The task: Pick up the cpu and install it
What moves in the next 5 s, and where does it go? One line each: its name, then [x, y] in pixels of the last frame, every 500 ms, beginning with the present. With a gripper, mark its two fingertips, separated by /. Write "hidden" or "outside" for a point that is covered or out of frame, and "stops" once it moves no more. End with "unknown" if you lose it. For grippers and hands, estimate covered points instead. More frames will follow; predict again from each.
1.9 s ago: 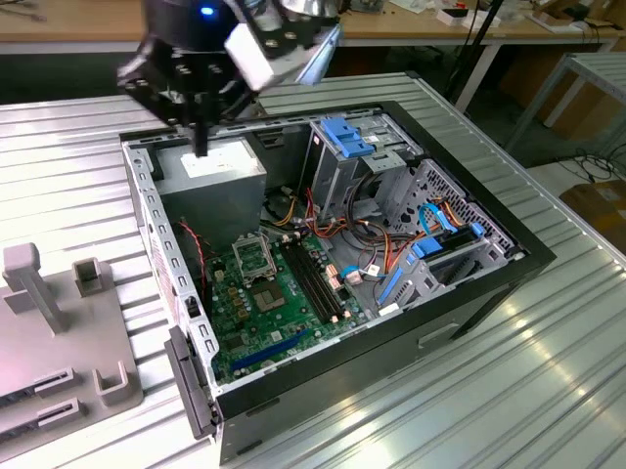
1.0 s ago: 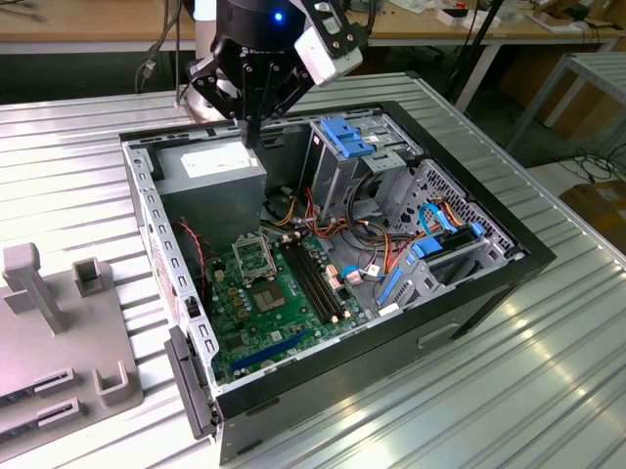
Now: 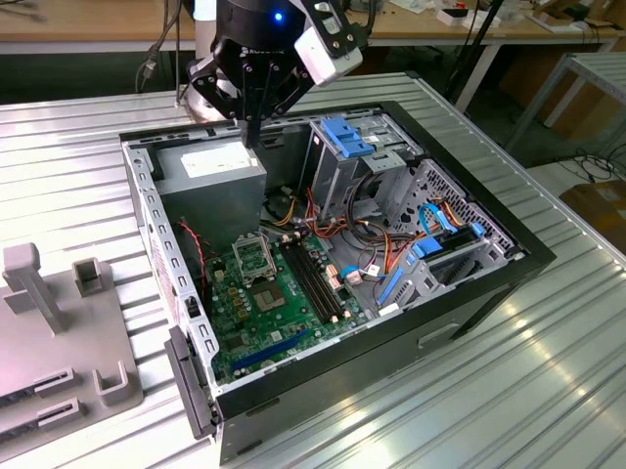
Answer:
gripper: [249, 143]/[249, 143] [248, 143]/[247, 143] [236, 145]/[235, 145] [228, 146]/[227, 146] [224, 147]/[223, 147] [223, 147]/[223, 147] [218, 147]/[218, 147] [209, 149]/[209, 149] [204, 150]/[204, 150] [199, 151]/[199, 151] [194, 152]/[193, 152]

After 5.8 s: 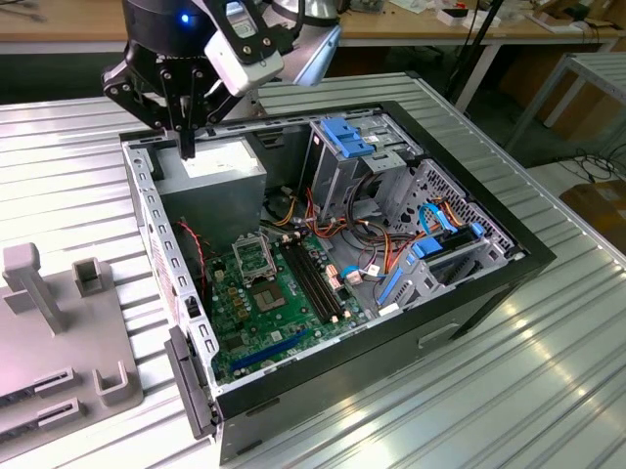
gripper: [185, 153]/[184, 153] [179, 154]/[178, 154] [174, 155]/[173, 155] [152, 159]/[151, 159] [136, 162]/[136, 162] [136, 162]/[136, 162] [135, 162]/[135, 162] [117, 165]/[116, 165] [98, 168]/[97, 168] [87, 171]/[86, 171] [81, 172]/[80, 172]

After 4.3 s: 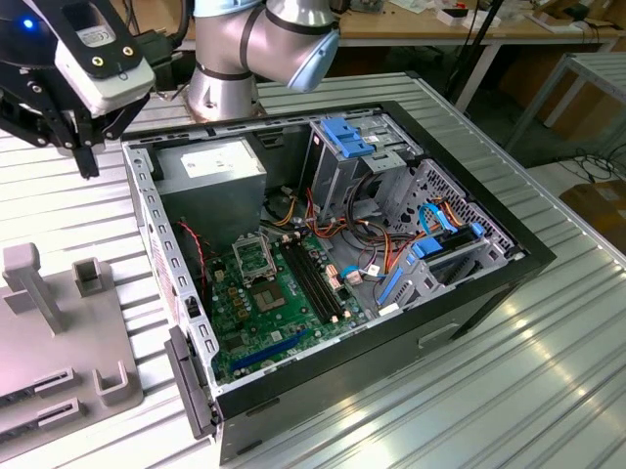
gripper: [90, 170]/[89, 170] [83, 172]/[82, 172] [81, 172]/[80, 172] [80, 172]/[79, 172] [72, 174]/[71, 174] [68, 174]/[67, 174] [67, 174]/[66, 174] [66, 174]/[65, 175] [56, 176]/[55, 176] [39, 179]/[38, 179] [18, 188]/[17, 188]

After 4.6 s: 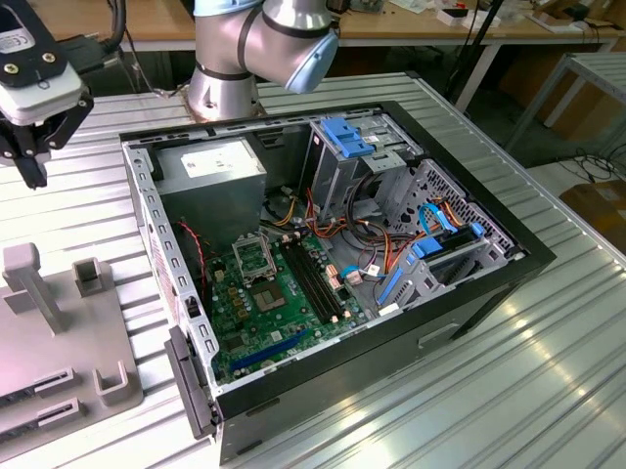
gripper: [35, 180]/[35, 180] [8, 191]/[7, 191] outside outside outside outside outside outside outside outside outside

